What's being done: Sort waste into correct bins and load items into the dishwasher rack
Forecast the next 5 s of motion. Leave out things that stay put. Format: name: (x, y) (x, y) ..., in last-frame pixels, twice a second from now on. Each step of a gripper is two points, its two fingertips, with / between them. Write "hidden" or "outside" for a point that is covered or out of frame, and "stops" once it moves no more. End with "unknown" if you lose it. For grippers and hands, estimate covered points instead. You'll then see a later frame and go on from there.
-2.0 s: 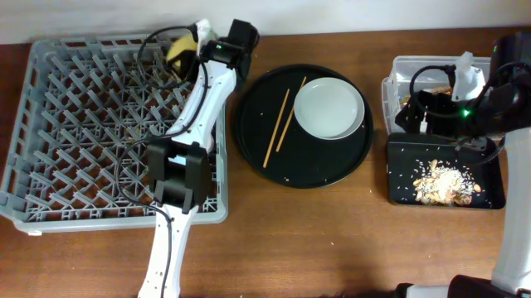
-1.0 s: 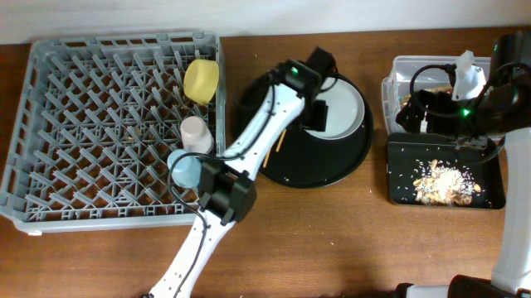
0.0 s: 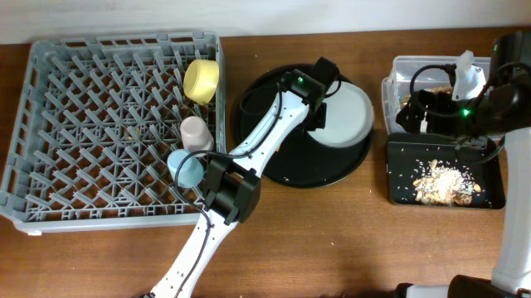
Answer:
pale grey plate: (339, 114) (318, 108) (216, 67) hidden hidden (159, 44) (161, 47) (157, 62) stops
robot's left gripper: (304, 124)/(307, 124) (286, 104)/(286, 104) (181, 61)/(181, 61) (123, 20)/(123, 20) (121, 40)/(121, 40) (141, 52)/(155, 52) (131, 23)/(171, 21) (247, 71)/(276, 86) (259, 111)/(281, 124) (266, 122)/(283, 133) (265, 106)/(283, 116)

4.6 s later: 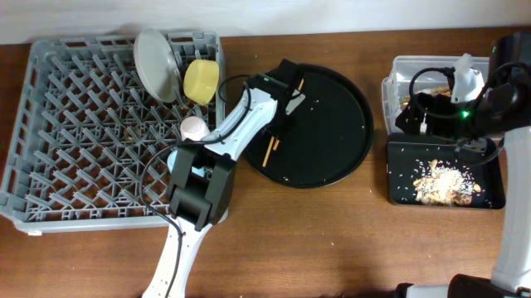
wooden chopstick: (276, 127) (276, 128) (273, 129) (249, 125) (183, 115) (166, 151) (174, 164) hidden hidden hidden hidden
wooden chopstick: (289, 114) (289, 114) (290, 116) (293, 127) (294, 127) (294, 127) (294, 127) (294, 127) (294, 127) (285, 118) (275, 107)
round black tray: (304, 126) (304, 126) (302, 128) (296, 136) stops
robot's left gripper: (266, 121)/(284, 132) (264, 109)/(282, 118) (269, 120)/(276, 124) (270, 104)/(270, 104) (166, 101)/(166, 101) (158, 130)/(170, 130) (206, 89)/(227, 95) (276, 121)/(292, 131) (276, 133)/(291, 144) (283, 140)/(283, 140) (282, 94)/(282, 94)

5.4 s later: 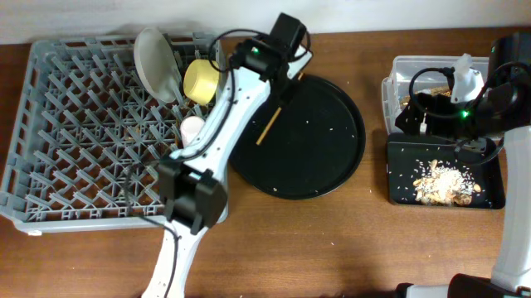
wooden chopstick: (280, 108) (299, 120) (314, 130) (314, 130) (314, 130) (302, 114) (280, 92) (230, 116) (179, 143) (168, 148) (168, 147)
robot's left gripper: (268, 81)/(287, 94) (267, 98)/(288, 113) (268, 110)/(292, 122) (298, 119)/(319, 134) (299, 137)/(310, 146) (305, 147)/(305, 147) (273, 101)/(273, 101) (167, 110)/(167, 110) (155, 144)/(167, 144) (156, 117)/(182, 116) (167, 81)/(217, 90)

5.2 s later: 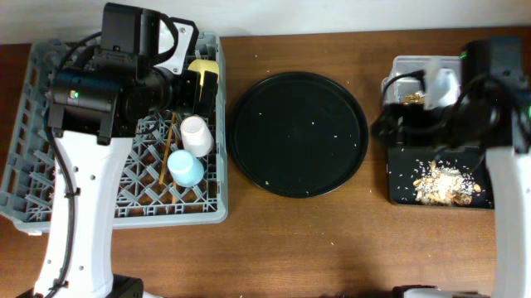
robot's left gripper: (167, 81)/(217, 90) (167, 81)/(217, 90) (167, 80)/(217, 90) (167, 80)/(217, 90) (167, 80)/(217, 90) (167, 80)/(217, 90) (167, 81)/(218, 91) (151, 74)/(206, 84) (124, 168)/(175, 169) (135, 185)/(182, 186) (138, 189)/(183, 189)
robot's right gripper: (371, 131)/(415, 134) (375, 140)/(430, 116) (358, 178)/(404, 162) (358, 181)/(404, 167) (355, 189)/(398, 176) stops

